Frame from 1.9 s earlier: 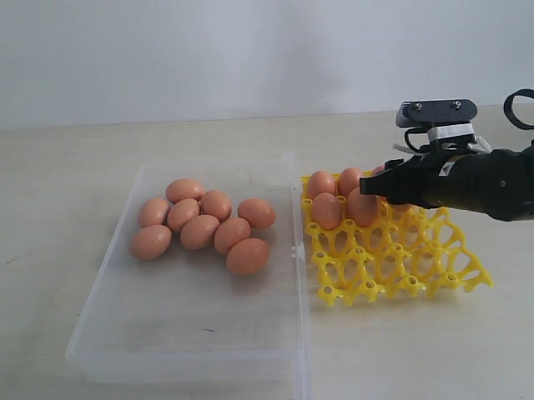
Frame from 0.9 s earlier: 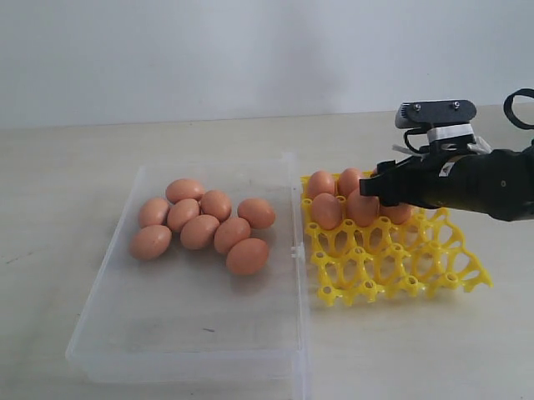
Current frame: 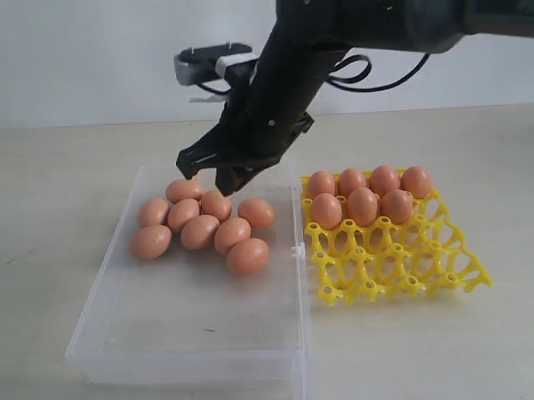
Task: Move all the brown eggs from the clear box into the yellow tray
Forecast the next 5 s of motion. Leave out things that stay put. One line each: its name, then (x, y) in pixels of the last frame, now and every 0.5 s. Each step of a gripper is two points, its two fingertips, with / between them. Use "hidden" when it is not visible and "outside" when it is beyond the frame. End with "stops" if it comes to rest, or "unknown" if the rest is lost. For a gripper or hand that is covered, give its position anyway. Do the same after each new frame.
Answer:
brown egg: (248, 257) (244, 260) (237, 262) (236, 262) (217, 292) (263, 327) (242, 340) (236, 342) (196, 327) (129, 329) (122, 331)
brown egg: (232, 236) (232, 236) (233, 235) (233, 234) (232, 236) hidden (232, 236) (231, 237) (230, 237) (240, 237) (250, 242)
robot's right gripper: (221, 190)/(230, 186) (209, 247)/(247, 236) (215, 252)/(253, 240) (215, 262)/(253, 248) (181, 274)/(216, 250) (191, 314)/(222, 282) (209, 220)/(249, 212) (204, 236)/(244, 233) (208, 228)/(247, 228) (216, 241)/(254, 239) (216, 227)/(249, 224)

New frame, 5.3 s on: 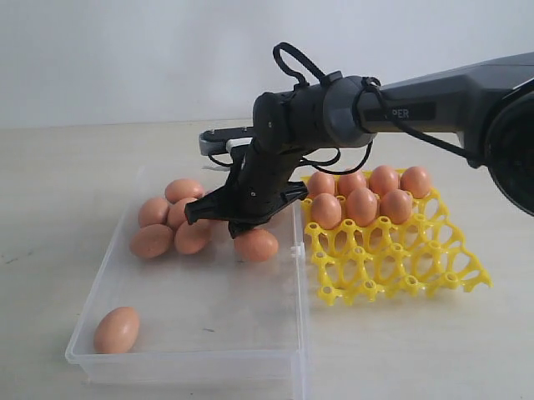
brown egg: (256, 245) (255, 249) (246, 278) (238, 308) (227, 331) (210, 337) (195, 342) (164, 337) (159, 336) (166, 337) (171, 336)
robot's right gripper: (235, 233)/(235, 233) (208, 199)/(242, 190) (211, 233)/(252, 221) (190, 255)/(232, 240) (206, 322)/(244, 290) (178, 304)/(221, 280) (170, 339)/(216, 312) (166, 352)/(211, 320) (117, 344)/(170, 322) (126, 328)/(178, 313) (140, 337)/(189, 320)

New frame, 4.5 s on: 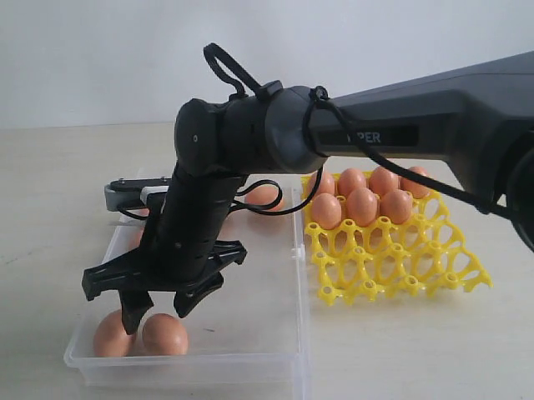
brown egg: (165, 337) (171, 336) (177, 336) (174, 299) (164, 243) hidden (436, 178) (431, 193) stops
robot's right gripper: (126, 328)/(178, 313) (139, 337)/(189, 319) (147, 340)/(188, 324) (151, 327)/(188, 306) (159, 204)/(198, 184) (367, 147)/(405, 137) (418, 167)/(454, 166) (416, 178)/(451, 177) (412, 177)/(447, 178) stops

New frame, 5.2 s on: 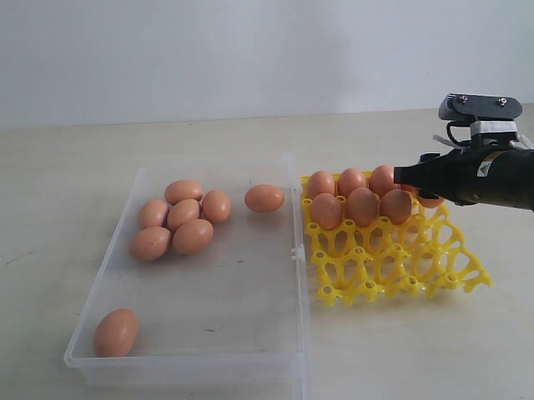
brown egg: (116, 333) (116, 333) (116, 333) (116, 333) (116, 333) (116, 333) (119, 333) (132, 333) (138, 332) (164, 329) (159, 220)
brown egg: (430, 193) (432, 206) (432, 206) (432, 206) (432, 206) (432, 206) (432, 206) hidden hidden (432, 206) (432, 206)
robot's right gripper: (412, 175)/(447, 176) (408, 171)/(449, 172) (411, 163)/(453, 167) (318, 194)/(333, 191) (146, 286)/(195, 272) (105, 294)/(159, 288) (96, 320)/(151, 314) (99, 327)/(153, 321) (103, 330)/(154, 323) (133, 333)/(172, 316) (123, 210)/(165, 193)

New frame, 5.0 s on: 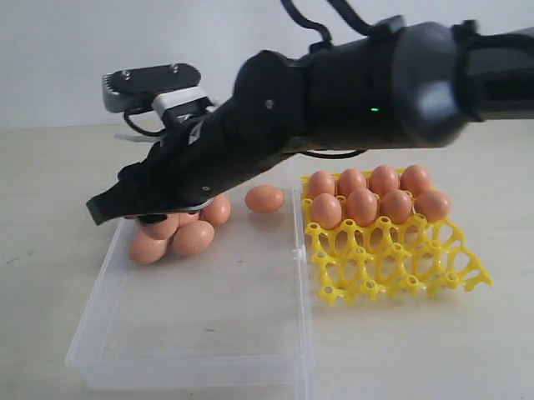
brown egg: (159, 220) (296, 186) (333, 210) (342, 224) (331, 231) (333, 234) stops
robot's right gripper: (123, 210)/(165, 193) (270, 173)/(305, 162) (323, 188)/(356, 180) (318, 214)/(350, 205) (305, 220)/(337, 210) (305, 223)/(336, 212) (300, 222)/(341, 208) (241, 218)/(270, 206) (189, 255)/(208, 244) (155, 241)/(196, 225) (153, 232)/(198, 219)

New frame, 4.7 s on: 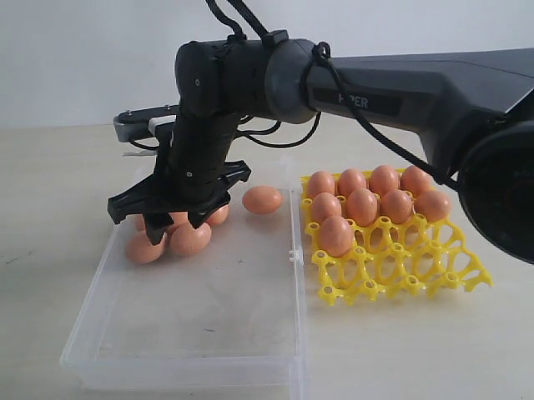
brown egg: (190, 238) (189, 239) (189, 240) (188, 241) (192, 240) (198, 247) hidden hidden hidden hidden (373, 231)
robot's right gripper: (153, 238)/(194, 223) (163, 224)/(208, 214) (166, 243)/(209, 234) (167, 252)/(210, 244) (169, 241)/(212, 235) (176, 249)/(213, 238) (188, 279)/(223, 260) (211, 237)/(249, 218) (312, 199)/(354, 186) (351, 216)/(390, 207) (351, 224)/(387, 214)

